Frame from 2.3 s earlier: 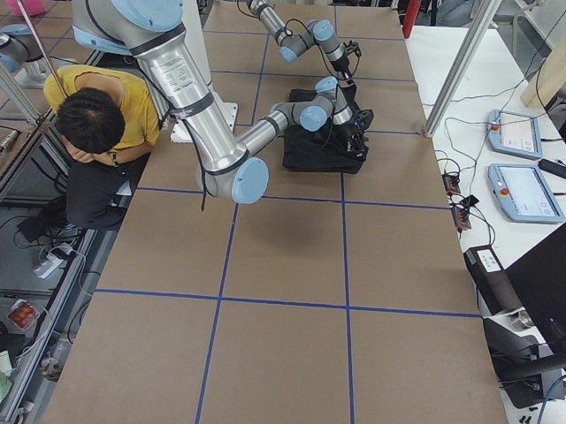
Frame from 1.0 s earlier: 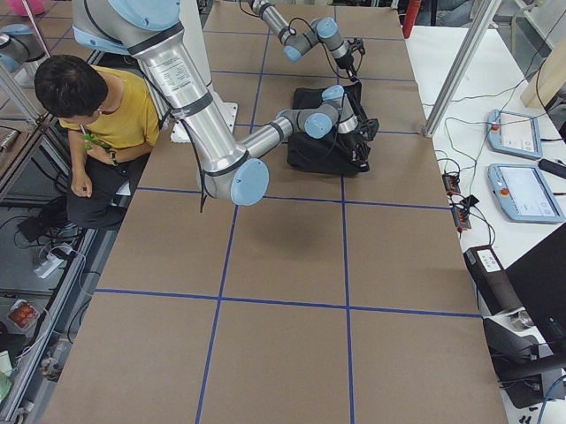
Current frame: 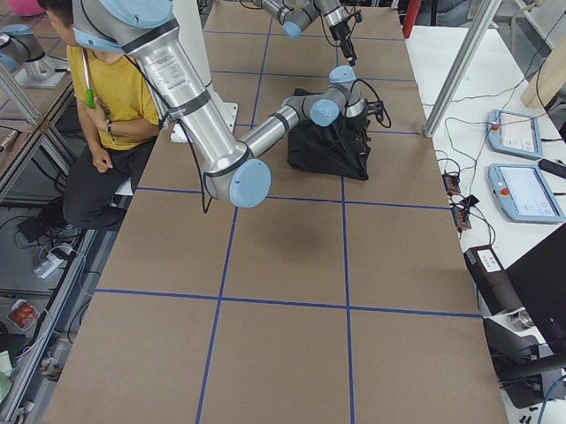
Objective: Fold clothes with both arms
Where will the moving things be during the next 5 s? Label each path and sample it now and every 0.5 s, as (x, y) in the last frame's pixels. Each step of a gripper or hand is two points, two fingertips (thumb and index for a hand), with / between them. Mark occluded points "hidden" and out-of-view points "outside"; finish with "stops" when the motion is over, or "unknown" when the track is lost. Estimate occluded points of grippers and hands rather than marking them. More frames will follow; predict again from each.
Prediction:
black garment: (328, 136) (328, 136) (328, 136) (328, 136) (328, 136) (328, 136) (328, 136) (330, 134) (343, 117) (356, 100) (357, 101)
pink plush toy: (26, 4) (26, 4) (26, 4) (26, 4) (26, 4) (26, 4) (26, 4) (26, 4) hidden hidden (52, 14)
reacher stick with green handle: (85, 55) (78, 45) (55, 27) (31, 9) (32, 5) (31, 5) (31, 5) (32, 5) (36, 6) stops
hand on the left: (111, 164)/(105, 170) (109, 158)/(103, 164) (106, 154)/(101, 161) (104, 150)/(99, 157) (103, 148)/(99, 155) (103, 148)/(99, 155) (103, 148)/(99, 155) (103, 148)/(99, 155) (103, 148)/(100, 155) (103, 148)/(100, 155) (101, 138)/(98, 146)
hand on the right: (96, 105)/(88, 104) (92, 88)/(84, 88) (76, 69)/(68, 69) (59, 50)/(51, 50) (57, 46)/(48, 46) (55, 45)/(46, 45) (54, 46)/(45, 46) (53, 47)/(45, 47) (56, 49)/(47, 50) (58, 50)/(49, 52) (60, 51)/(51, 54)
robot's left gripper: (354, 62)/(353, 67) (343, 65)/(342, 70) (319, 79)/(316, 85) (309, 87)/(305, 92) (301, 92)/(297, 97) (299, 93)/(296, 97) (297, 91)/(297, 91) (303, 87)/(303, 88) (342, 68)/(342, 68) (384, 68)/(384, 68) (390, 66)/(389, 68)
robot's right gripper: (365, 142)/(364, 157) (362, 137)/(361, 152) (355, 133)/(355, 149) (354, 134)/(354, 150) (354, 135)/(353, 151) (353, 135)/(353, 150) (352, 134)/(351, 150) (350, 134)/(350, 150) (349, 134)/(348, 150) (347, 134)/(347, 150) (344, 133)/(344, 149)

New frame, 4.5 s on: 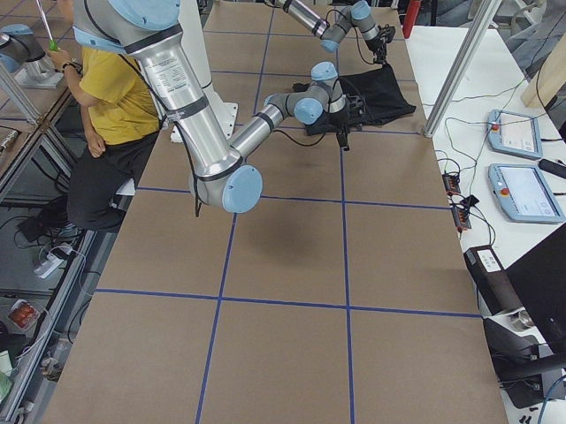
black garment: (356, 99) (357, 101) (357, 102) (357, 102) (357, 102) (357, 102) (357, 102) (346, 108) (334, 114) stops
pink plush toy: hidden (52, 14) hidden hidden hidden hidden (80, 125) (88, 130) (95, 132) (92, 124) (91, 117)
reacher stick with green handle: (41, 7) (39, 9) (42, 12) (46, 16) (57, 50) (75, 126) (94, 202) (111, 212) (123, 200) stops
hand on the left: (103, 148)/(100, 155) (101, 138)/(98, 145) outside outside outside outside (73, 140)/(78, 148) (76, 141)/(83, 152) (78, 139)/(87, 151) (75, 127)/(84, 139) (73, 116)/(82, 129)
hand on the right: (58, 50)/(50, 52) (60, 51)/(51, 54) (65, 55)/(56, 58) (70, 59)/(62, 63) (80, 76)/(74, 82) (94, 110)/(93, 118) (109, 143)/(112, 155) (116, 157)/(122, 170) (120, 159)/(125, 172) (122, 157)/(122, 167) (123, 154)/(119, 162)
robot's left gripper: (384, 68)/(384, 68) (390, 65)/(389, 68) (382, 49)/(375, 59) (375, 48)/(368, 57) stops
robot's right gripper: (347, 134)/(347, 150) (344, 133)/(344, 149) (351, 124)/(349, 141) (349, 112)/(345, 127) (345, 119)/(340, 133) (343, 124)/(341, 129) (341, 124)/(341, 125) (324, 122)/(324, 123) (306, 137)/(306, 137) (311, 128)/(310, 133) (313, 109)/(314, 123)

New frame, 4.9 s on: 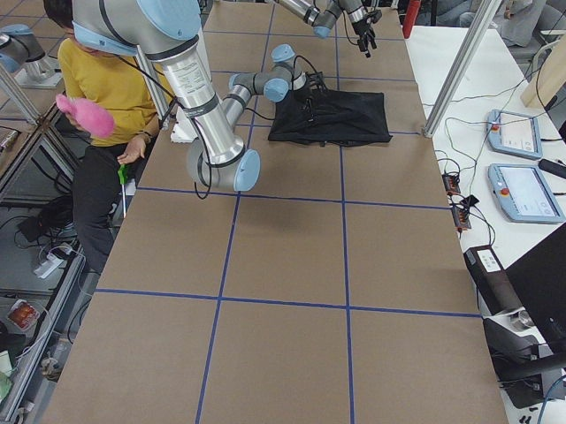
pink plush toy: (89, 117) (100, 124) (103, 128) (106, 132) (106, 137) (104, 139) (98, 139) (101, 136) (103, 135) (104, 135) (106, 139)
hand on the left: (73, 116)/(81, 129) (79, 119)/(88, 133) (83, 118)/(89, 134) (86, 118)/(90, 135) (94, 122)/(93, 135) (97, 126)/(93, 136) (89, 129)/(85, 139) (88, 127)/(85, 139) (90, 123)/(87, 136) stops
hand on the right: (123, 155)/(119, 163) (122, 147)/(115, 156) (124, 141)/(117, 153) (126, 134)/(119, 151) (125, 133)/(123, 150) (122, 131)/(121, 148) (118, 130)/(111, 146) (119, 130)/(113, 143) (116, 126)/(111, 137) stops
robot's right gripper: (313, 109)/(313, 123) (316, 114)/(318, 124) (317, 118)/(319, 124) (317, 119)/(318, 122) (317, 118)/(318, 120) (318, 118)/(318, 118) (319, 118)/(319, 118) (311, 139)/(311, 139) (309, 140)/(310, 142) (301, 116)/(302, 128) (287, 122)/(287, 131)

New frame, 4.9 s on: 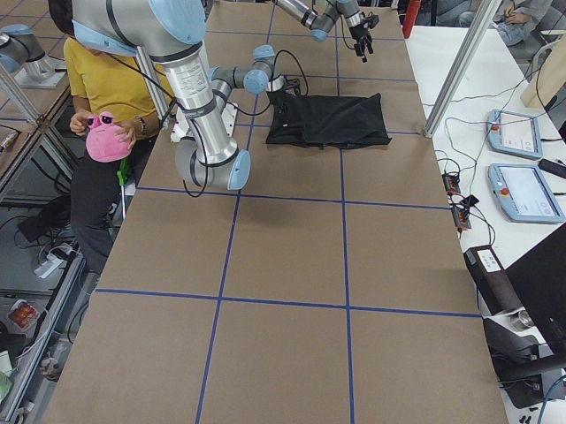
pink plush toy: (107, 139) (100, 139) (102, 139) (121, 136) (132, 136) (134, 140) (135, 144) stops
hand on the left: (91, 119)/(85, 132) (83, 127)/(81, 139) (87, 133)/(89, 145) (112, 136)/(119, 149) (126, 133)/(134, 146) (127, 124)/(132, 135) (127, 116)/(130, 124) (129, 114)/(132, 122) (132, 116)/(136, 125) (133, 119)/(137, 129) (129, 128)/(129, 138)
hand on the right: (117, 125)/(114, 135) (108, 127)/(101, 139) (109, 127)/(101, 142) (128, 126)/(124, 142) (140, 126)/(139, 142) (144, 130)/(143, 143) (147, 133)/(147, 144) (149, 134)/(149, 144) (150, 134)/(149, 145) (150, 133)/(148, 144) (146, 129)/(145, 140)
robot's left gripper: (370, 56)/(364, 64) (370, 56)/(364, 64) (370, 56)/(364, 64) (370, 56)/(364, 64) (370, 56)/(364, 64) (370, 56)/(365, 63) (349, 73)/(347, 77) (310, 83)/(309, 83) (284, 91)/(284, 91) (275, 98)/(276, 98) (276, 102)/(276, 102)
robot's right gripper: (287, 120)/(287, 130) (286, 131)/(286, 133) (286, 132)/(286, 132) (285, 134)/(285, 134) (273, 145)/(273, 145) (274, 136)/(274, 141) (290, 118)/(289, 131) (288, 118)/(288, 134) (285, 124)/(285, 143) stops

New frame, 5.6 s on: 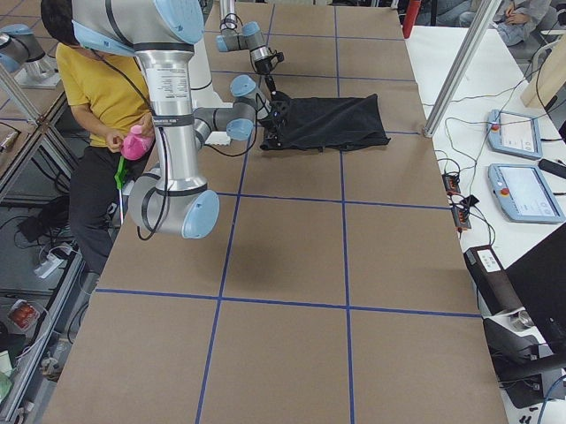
hand on the left: (123, 138)/(119, 149) (129, 138)/(124, 152) (134, 138)/(128, 154) (127, 138)/(123, 152) (124, 146)/(121, 157) (122, 155)/(120, 165) (120, 153)/(119, 164) (118, 147)/(117, 159) (118, 143)/(116, 156) (121, 142)/(118, 155) (123, 144)/(119, 155)
hand on the right: (141, 124)/(141, 135) (143, 125)/(143, 136) (144, 126)/(144, 137) (143, 128)/(145, 138) (145, 131)/(146, 141) (149, 134)/(148, 143) (150, 135)/(147, 142) (149, 134)/(145, 140) (144, 131)/(140, 137) (131, 122)/(130, 133) (122, 122)/(124, 136)
robot's right gripper: (286, 127)/(282, 146) (290, 123)/(283, 140) (284, 122)/(276, 138) (279, 126)/(271, 141) (278, 128)/(270, 142) (277, 133)/(274, 138) (277, 129)/(273, 136) (275, 128)/(267, 141) (275, 132)/(267, 145) stops

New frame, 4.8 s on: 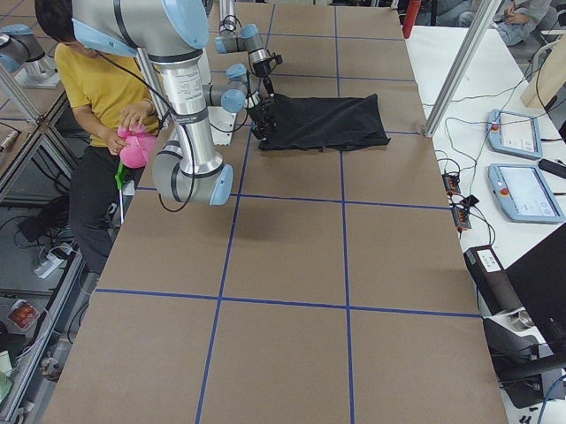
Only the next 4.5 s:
black garment: (325, 124) (325, 124) (325, 124) (325, 124) (325, 124) (325, 124) (325, 124) (321, 123) (314, 122) (307, 121)
hand on the left: (123, 142)/(119, 154) (123, 146)/(119, 157) (122, 149)/(119, 159) (123, 150)/(119, 162) (124, 151)/(120, 165) stops
hand on the right: (123, 117)/(124, 131) (121, 128)/(125, 143) (120, 139)/(126, 156) (121, 144)/(126, 159) (123, 147)/(126, 161) (125, 150)/(126, 162) (126, 148)/(126, 159) (125, 146)/(126, 157) (124, 145)/(124, 155) (123, 143)/(123, 153)
robot's left gripper: (274, 103)/(274, 103) (274, 103)/(274, 104) (274, 104)/(274, 104) (274, 104)/(274, 104) (274, 104)/(274, 104) (274, 104)/(274, 104) (274, 104)/(274, 104) (274, 104)/(274, 104) (273, 102)/(273, 102) (267, 89)/(268, 89)
robot's right gripper: (275, 132)/(268, 143) (275, 132)/(268, 142) (276, 134)/(271, 140) (277, 132)/(271, 141) (276, 136)/(269, 147) (276, 137)/(269, 147) (276, 134)/(270, 143) (275, 137)/(274, 139) (275, 129)/(274, 130) (260, 117)/(260, 118)

